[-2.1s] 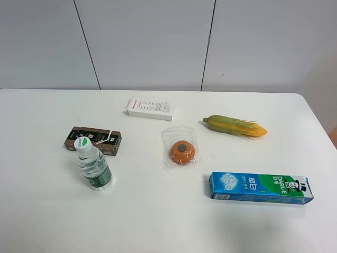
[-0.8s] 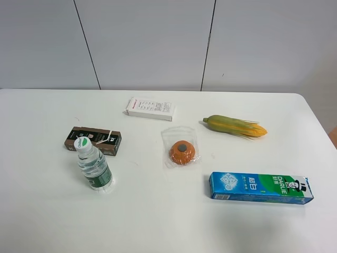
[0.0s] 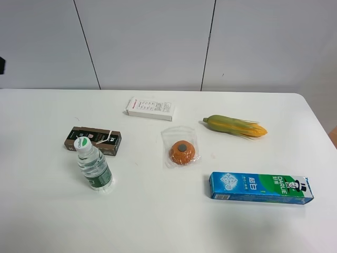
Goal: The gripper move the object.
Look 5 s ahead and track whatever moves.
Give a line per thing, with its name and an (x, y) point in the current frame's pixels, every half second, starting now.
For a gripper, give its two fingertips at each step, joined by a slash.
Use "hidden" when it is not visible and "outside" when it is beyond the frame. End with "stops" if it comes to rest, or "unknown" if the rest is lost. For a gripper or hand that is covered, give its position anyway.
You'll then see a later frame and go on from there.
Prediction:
orange bun in clear plastic wrapper: (181, 149) (181, 149) (181, 149) (181, 149) (181, 149) (181, 149) (181, 149) (181, 149) (181, 149) (181, 149) (183, 142)
black robot gripper: (4, 67)/(4, 63) (107, 97)/(107, 93) (167, 123)/(167, 118) (179, 132)/(176, 124) (192, 141)/(186, 130) (197, 147)/(190, 134) (199, 149)/(191, 136) (200, 153)/(191, 139) (200, 157)/(192, 141) (201, 161)/(192, 144) (203, 152)/(193, 139)

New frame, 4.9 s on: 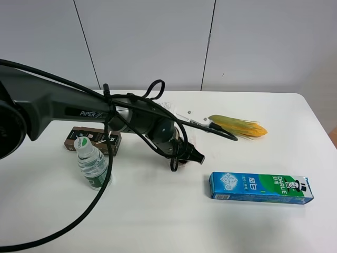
orange bun in clear plastic wrapper: (182, 150) (186, 115) (139, 87) (39, 115) (30, 154) (43, 175) (53, 177) (57, 176) stops
black robot gripper: (203, 159)/(193, 147) (204, 128)/(194, 114) (157, 93)/(143, 78) (54, 114)/(37, 105) (47, 148)/(30, 144) (62, 165)/(46, 164) (72, 169)/(62, 162) (76, 170)/(68, 158) outside outside outside

